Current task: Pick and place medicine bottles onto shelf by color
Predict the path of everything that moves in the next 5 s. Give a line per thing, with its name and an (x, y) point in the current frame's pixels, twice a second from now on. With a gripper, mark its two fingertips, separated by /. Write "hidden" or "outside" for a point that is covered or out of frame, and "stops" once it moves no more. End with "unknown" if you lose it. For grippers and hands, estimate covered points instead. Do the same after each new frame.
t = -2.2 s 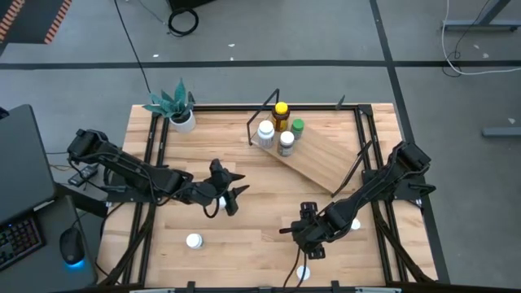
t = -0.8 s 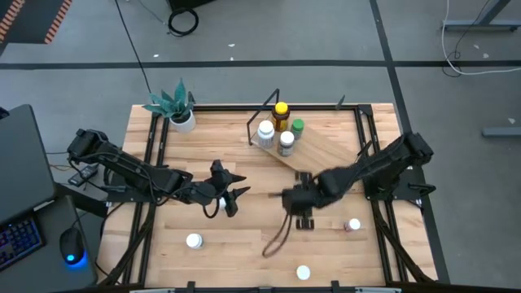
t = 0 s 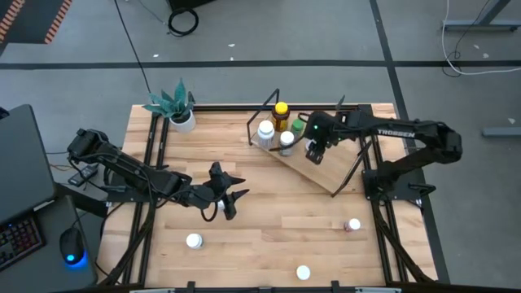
robot's right gripper: (310, 148)/(313, 142) (314, 140)/(318, 134) (312, 139)/(317, 133) (313, 138)/(317, 132) (313, 138)/(317, 132) (310, 138)/(315, 133) (310, 140)/(317, 132) (311, 146)/(320, 135) (309, 187)/(315, 173) (326, 226)/(332, 210) (344, 230)/(354, 216)

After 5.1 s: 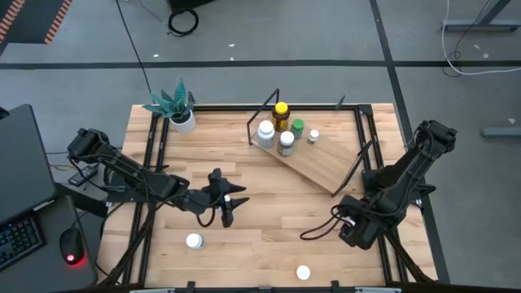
pink bottle with white cap: (352, 225) (352, 225) (352, 225) (348, 229) (326, 227) (307, 191) (305, 158) (307, 151) stops
robot's right gripper: (345, 229)/(355, 215) (349, 231)/(360, 217) (351, 231)/(360, 219) (350, 235)/(355, 228) (333, 240)/(336, 231) (305, 196)/(307, 186) (310, 157)/(314, 149) (308, 157)/(313, 150) (308, 156)/(312, 149) (307, 155)/(312, 146) (310, 160)/(316, 150)

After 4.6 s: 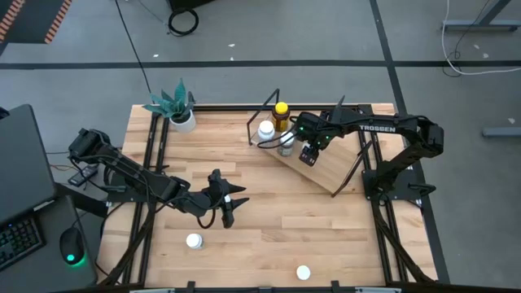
robot's left gripper: (246, 189)/(249, 198) (246, 188)/(250, 197) (247, 187)/(250, 196) (246, 187)/(250, 196) (250, 178)/(254, 187) (229, 184)/(232, 193) (213, 182)/(221, 198) (215, 190)/(225, 206) (219, 188)/(228, 204) (218, 193)/(226, 208) (217, 194)/(226, 209)
robot's right gripper: (307, 155)/(312, 146) (310, 161)/(316, 151) (289, 199)/(292, 186) (274, 233)/(275, 218) (271, 235)/(272, 220) (270, 230)/(269, 216) (273, 234)/(273, 219) (275, 239)/(273, 223) (268, 232)/(266, 216) stops

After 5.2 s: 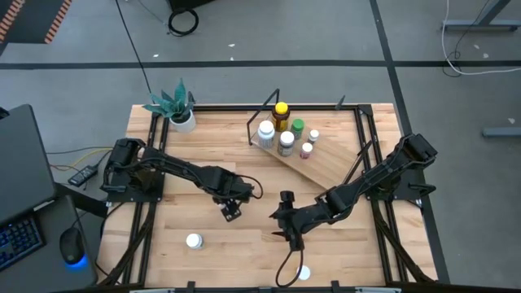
white bottle with blue label: (224, 201) (226, 201) hidden hidden hidden (268, 198) stops
robot's left gripper: (222, 196)/(229, 208) (234, 197)/(238, 204) (254, 188)/(257, 196) (265, 193)/(265, 202) (271, 191)/(271, 203) (256, 185)/(257, 202) (238, 185)/(239, 200) (237, 183)/(240, 197) stops
robot's right gripper: (272, 233)/(270, 218) (284, 236)/(283, 221) (292, 236)/(292, 221) (300, 234)/(302, 220) (297, 235)/(301, 221) (296, 233)/(300, 219) (282, 213)/(289, 198) (267, 206)/(277, 187) (263, 200)/(273, 182) (263, 200)/(271, 184) (265, 200)/(272, 188)

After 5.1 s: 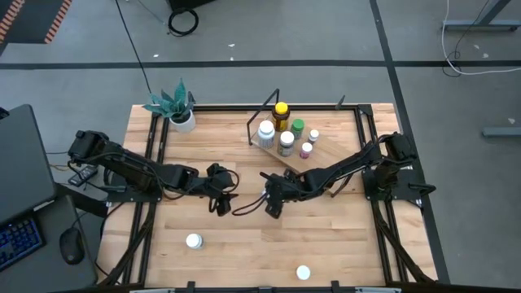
white bottle with blue label: (268, 198) (282, 186) (312, 162) (329, 151) (327, 145) (329, 143) (330, 142) (330, 144) (324, 153) (320, 164) (318, 177)
robot's right gripper: (267, 199)/(272, 189) (280, 191)/(284, 183) (309, 165)/(316, 158) (326, 154)/(334, 150) (323, 149)/(330, 144) (322, 149)/(328, 144) (324, 149)/(334, 143) (318, 147)/(330, 140) (313, 157)/(322, 147) (315, 170)/(323, 156) (319, 171)/(326, 156)

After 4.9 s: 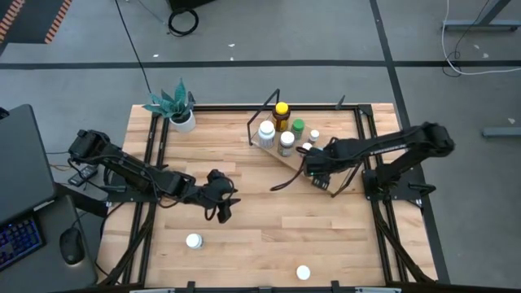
white bottle with blue label: (318, 177) hidden hidden hidden (312, 174) (306, 188) (299, 201) (300, 201) (300, 201) hidden hidden
robot's left gripper: (238, 191)/(240, 199) (237, 193)/(240, 201) (236, 201)/(238, 210) (233, 212)/(234, 221) stops
robot's right gripper: (320, 172)/(327, 157) (316, 168)/(325, 149) (315, 167)/(326, 150) (310, 169)/(322, 154) (307, 176)/(319, 161) (285, 199)/(295, 186) (297, 220)/(296, 198) (300, 224)/(291, 204) (305, 217)/(294, 199) (303, 212)/(290, 197) (305, 211)/(292, 198)

